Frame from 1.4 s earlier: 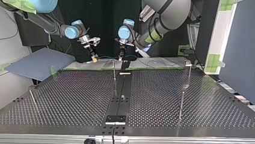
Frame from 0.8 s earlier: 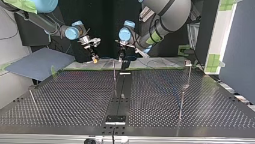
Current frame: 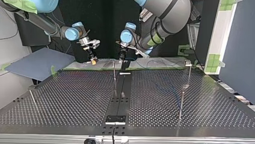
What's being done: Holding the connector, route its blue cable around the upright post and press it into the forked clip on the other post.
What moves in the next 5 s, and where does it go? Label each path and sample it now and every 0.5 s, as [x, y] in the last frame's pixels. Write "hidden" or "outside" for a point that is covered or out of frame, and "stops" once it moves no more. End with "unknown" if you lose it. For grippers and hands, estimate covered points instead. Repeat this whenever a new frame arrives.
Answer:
blue cable with connector: [146, 68] [146, 70] [146, 72] [146, 73] [146, 74] [146, 74] [146, 73] [146, 73] [146, 70] [146, 67] [146, 66]
robot's left gripper: [120, 62] [120, 63] [120, 65] [121, 67] [121, 68] [121, 68] [121, 68] [122, 66] [123, 65] [120, 62] [118, 59]
robot's right gripper: [95, 61] [95, 61] [94, 63] [93, 65] [92, 66] [92, 66] [92, 66] [93, 66] stops

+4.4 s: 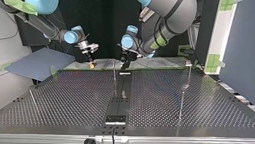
robot's left gripper: [121, 64] [119, 60] [117, 58] [116, 58] [115, 57] [112, 51] [114, 48] [118, 44] [121, 38] [130, 32] [139, 28]

